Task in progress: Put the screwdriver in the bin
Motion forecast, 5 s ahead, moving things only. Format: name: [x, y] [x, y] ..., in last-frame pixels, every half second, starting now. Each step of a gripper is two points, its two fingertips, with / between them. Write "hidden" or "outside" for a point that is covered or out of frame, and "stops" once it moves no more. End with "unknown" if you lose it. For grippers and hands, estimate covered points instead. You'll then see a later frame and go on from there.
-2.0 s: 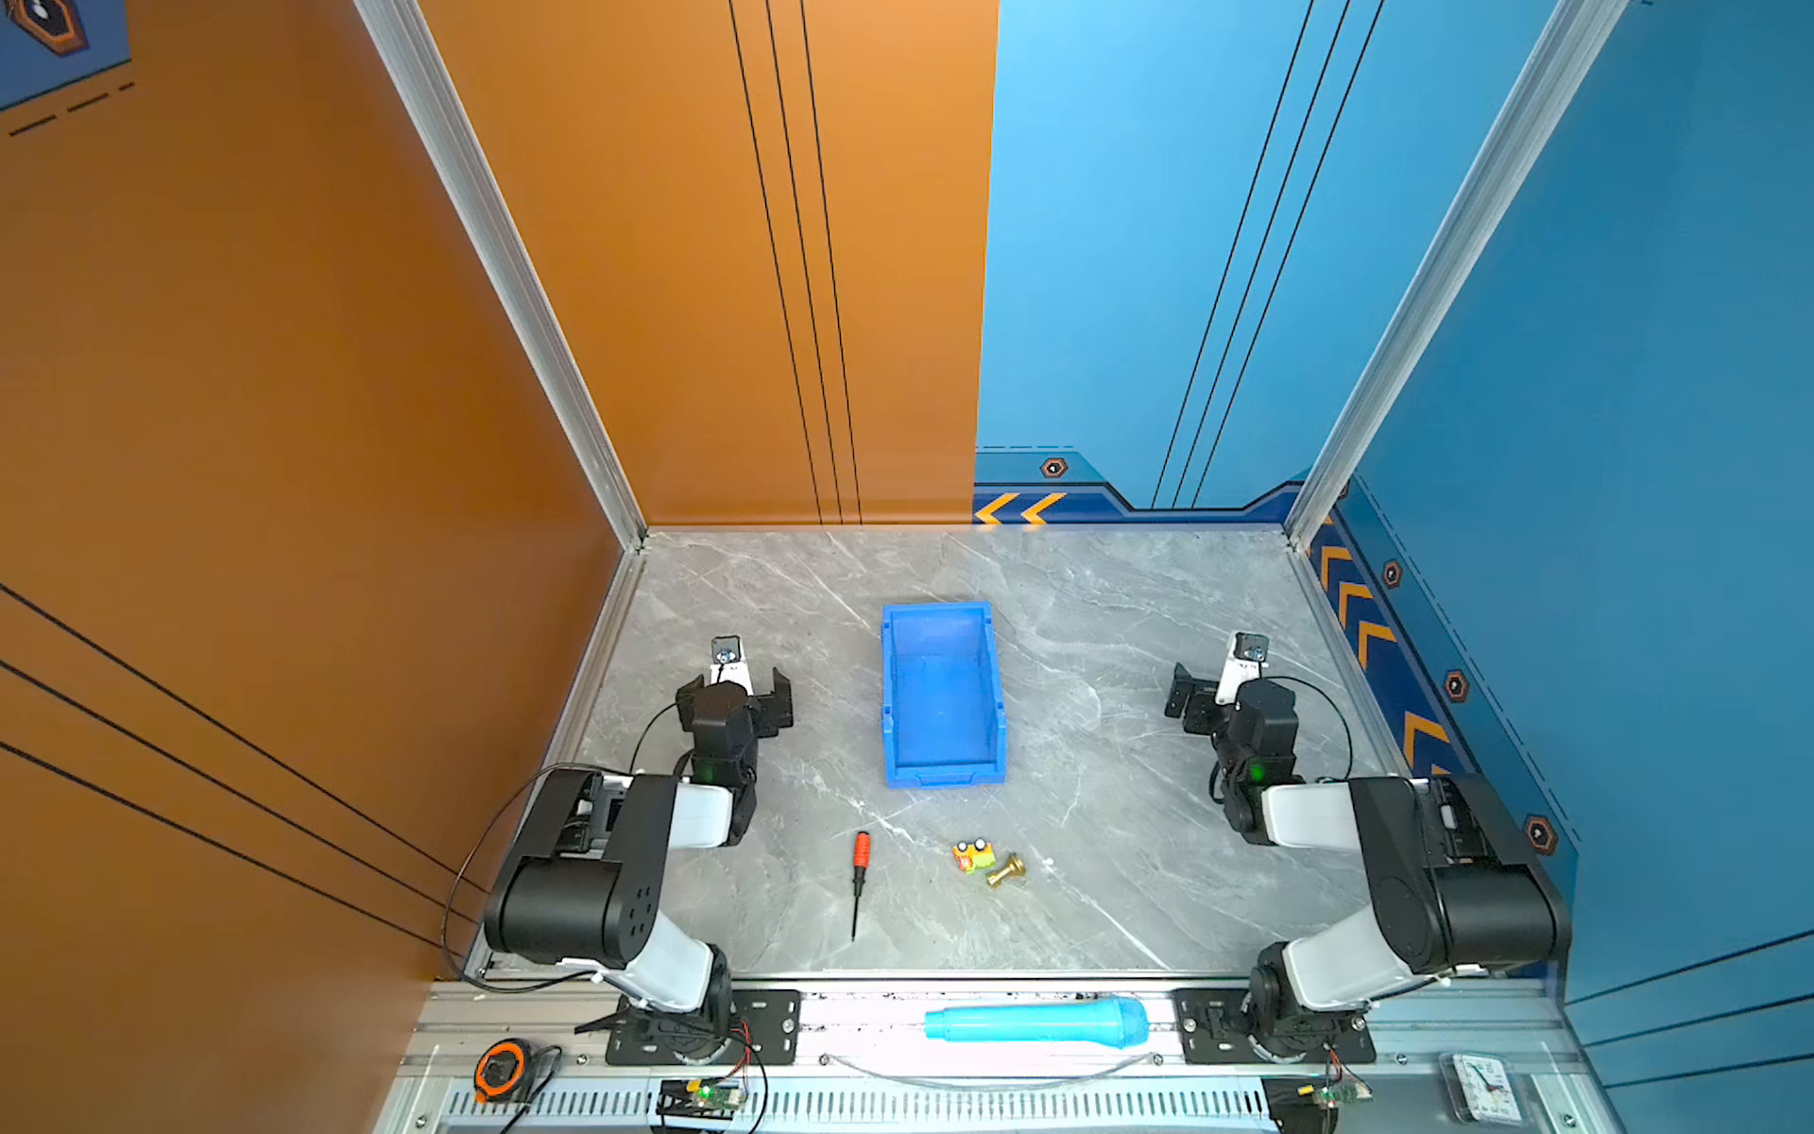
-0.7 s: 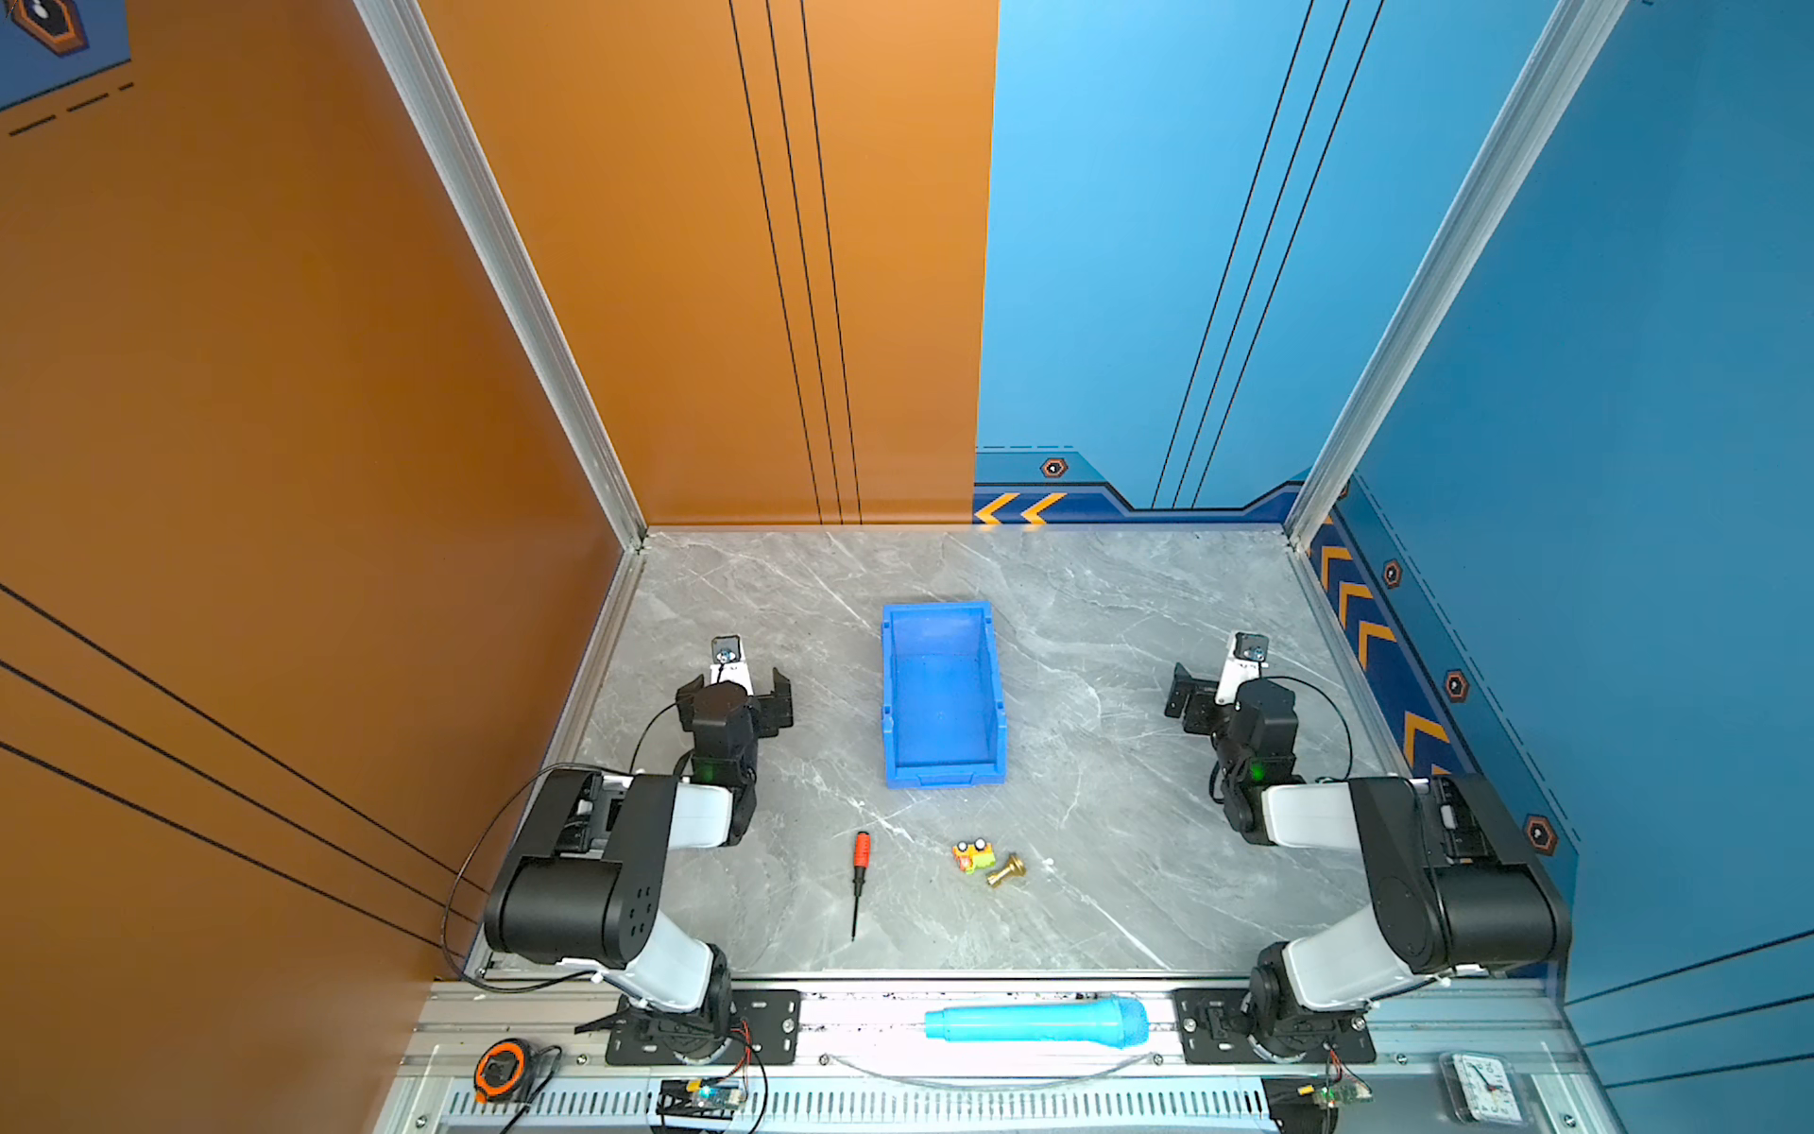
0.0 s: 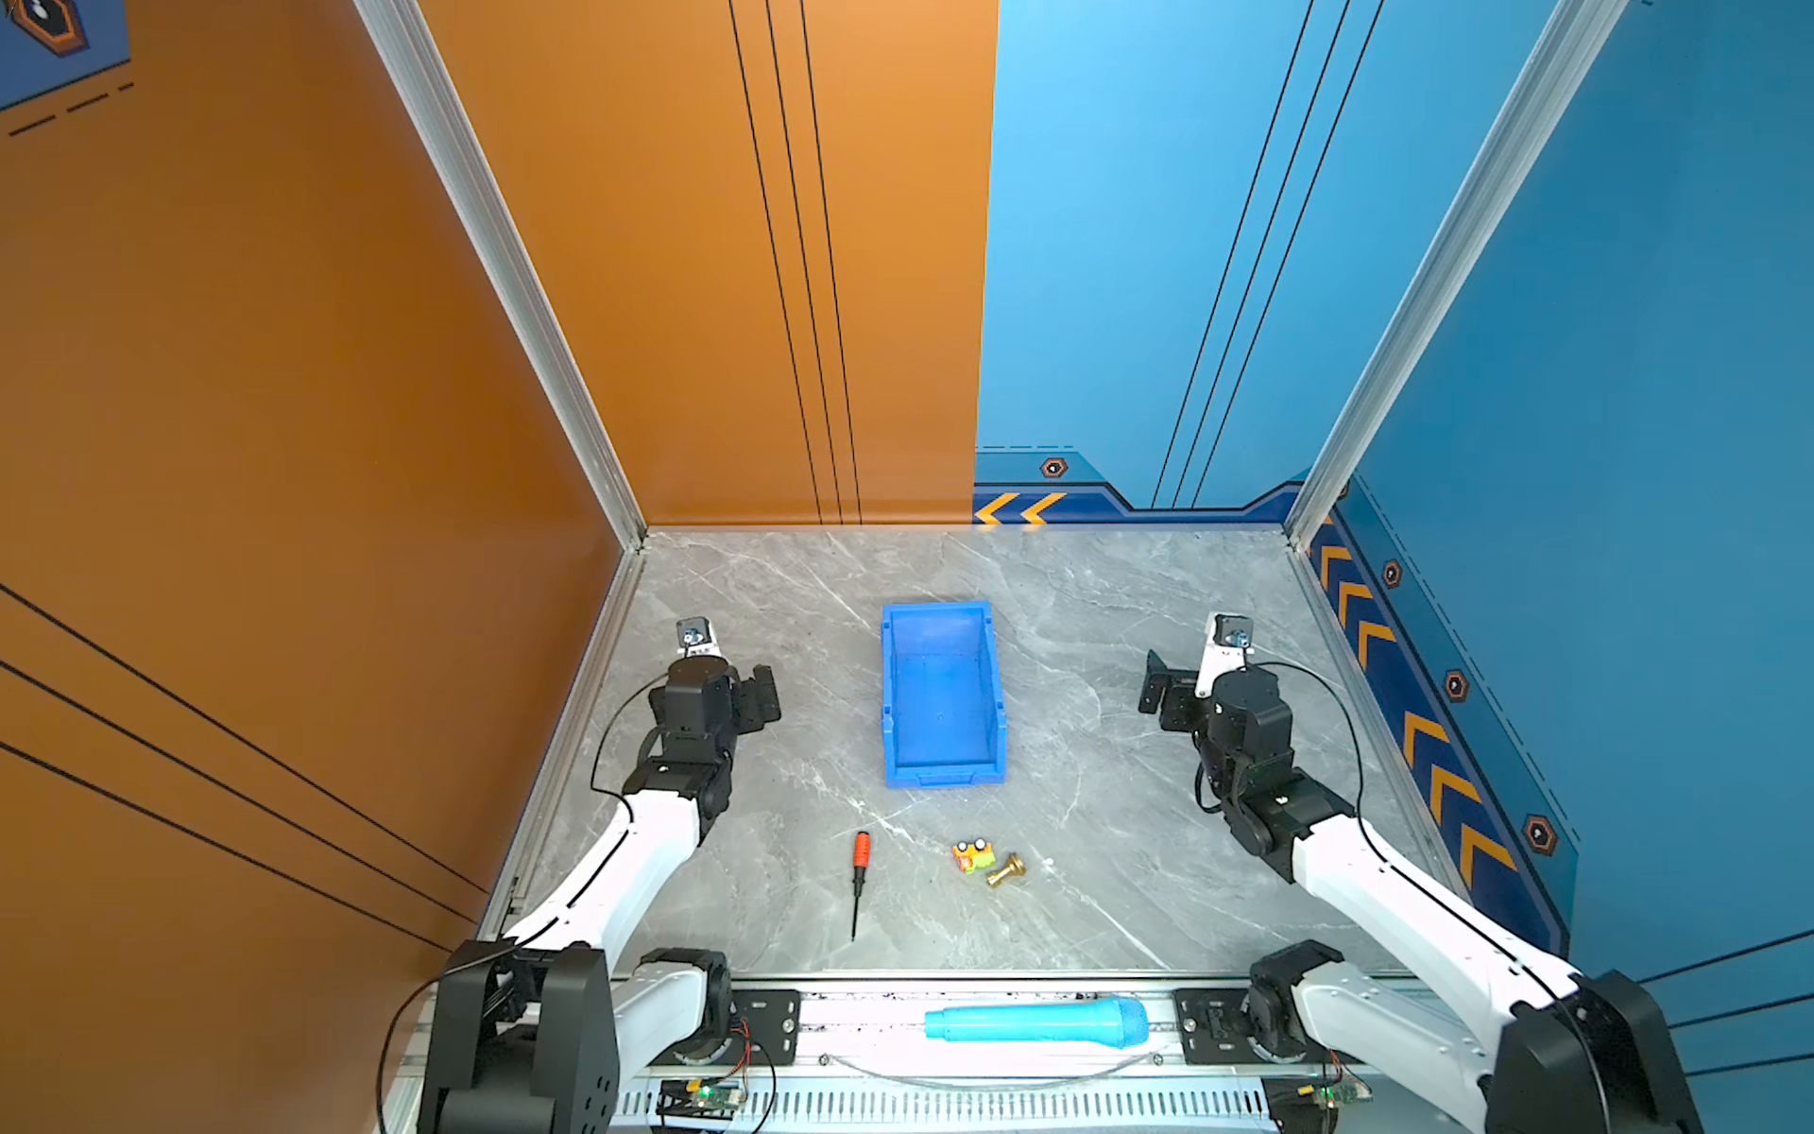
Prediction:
red-handled screwdriver: [859, 879] [859, 879] [859, 879] [859, 879] [859, 879] [861, 878] [867, 876] [893, 807] [935, 704] [949, 699] [949, 710]
left gripper: [683, 672]/[765, 669] [726, 726]/[797, 720] [797, 800]/[860, 805] [826, 841]/[883, 850] [840, 853]/[894, 858] [851, 852]/[893, 855] [861, 848]/[885, 851] [887, 780]/[909, 782] [927, 678]/[950, 678] [941, 672]/[964, 672] [939, 684]/[967, 684]
right gripper: [1151, 652]/[1227, 663] [1123, 720]/[1196, 729] [1099, 771]/[1164, 779] [1091, 798]/[1150, 805] [1085, 810]/[1143, 819] [1059, 825]/[1120, 832] [1012, 860]/[1080, 863] [1002, 854]/[1069, 855] [979, 830]/[1043, 828] [974, 803]/[1035, 803] [983, 791]/[1044, 792]

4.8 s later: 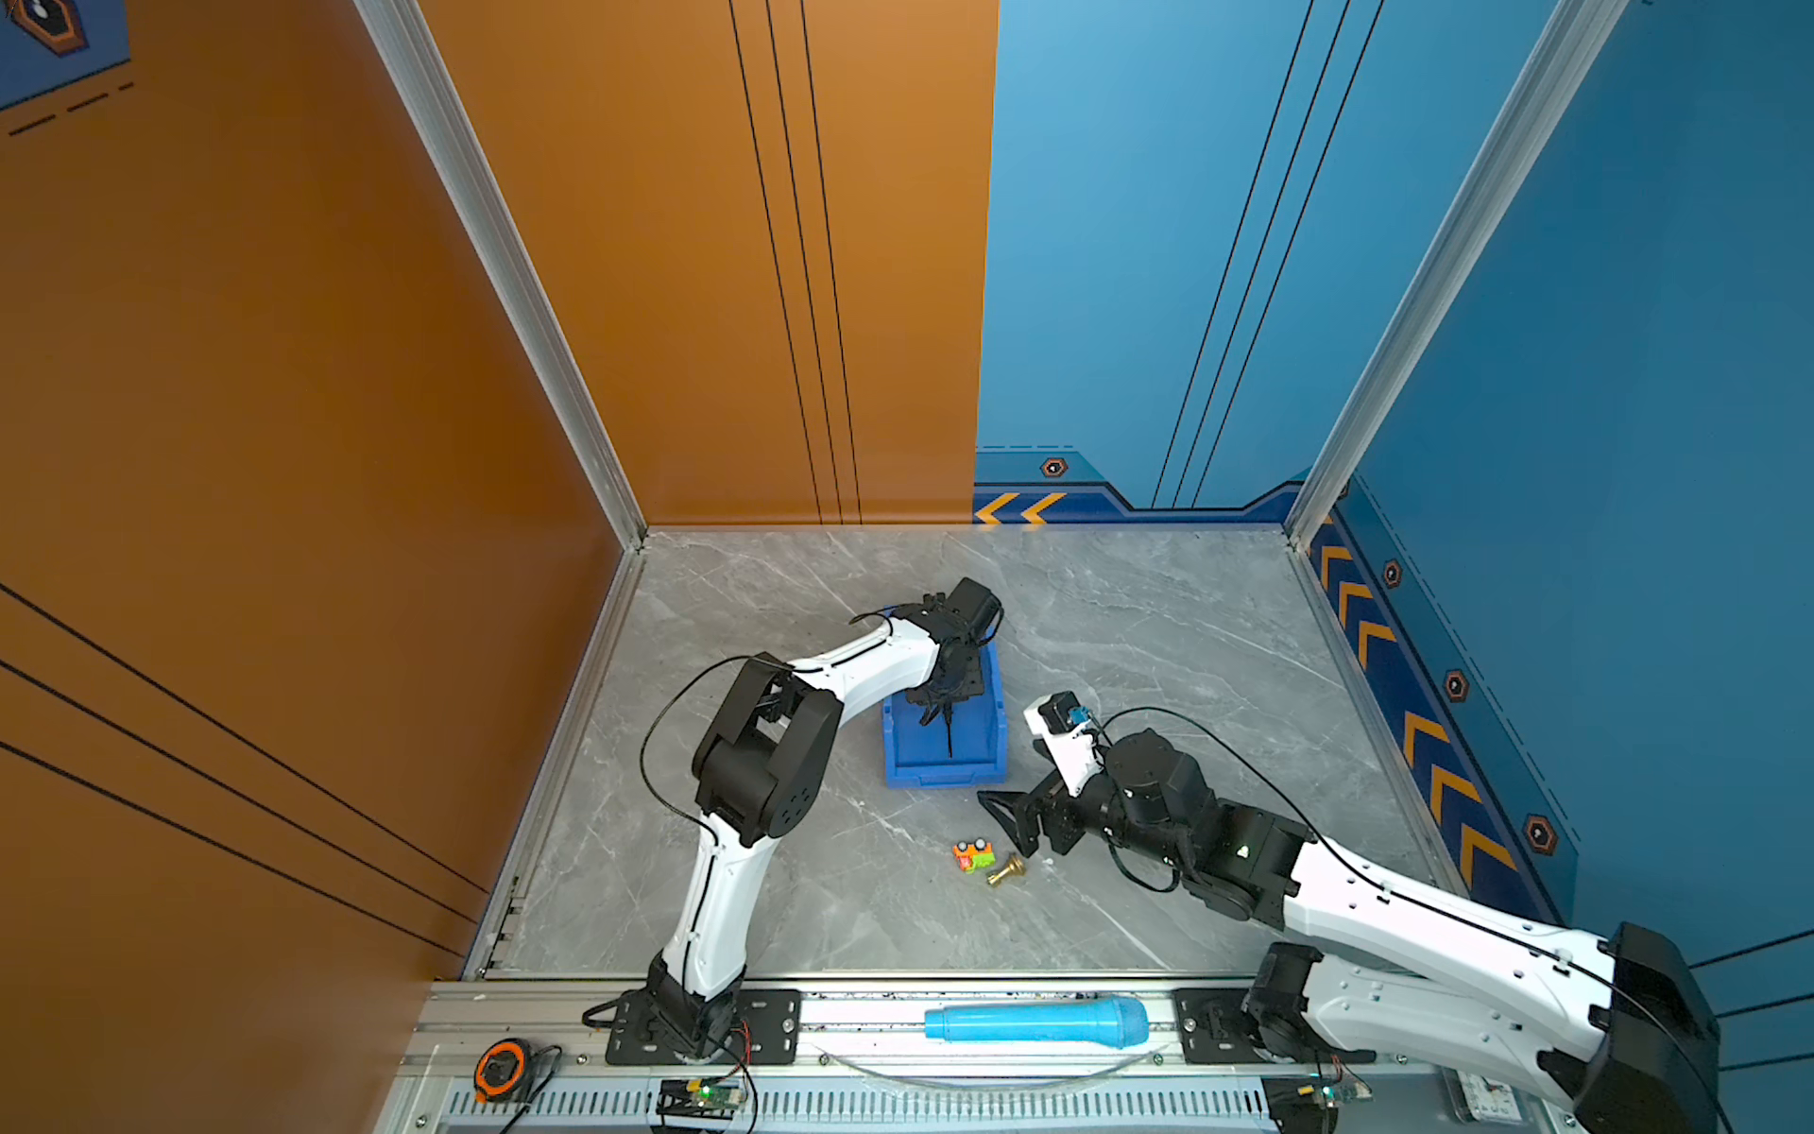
left gripper: [941, 683]/[964, 683] [934, 686]/[973, 686] [925, 666]/[989, 666] [832, 690]/[901, 690] [734, 729]/[808, 726] [714, 712]/[791, 709] [701, 689]/[780, 684] [700, 679]/[779, 673] stops
right gripper: [978, 794]/[1037, 794] [992, 787]/[1056, 789] [1029, 767]/[1092, 774] [1095, 725]/[1162, 738] [1162, 700]/[1230, 712] [1162, 697]/[1232, 706] [1166, 679]/[1237, 687] [1172, 670]/[1243, 678] stops

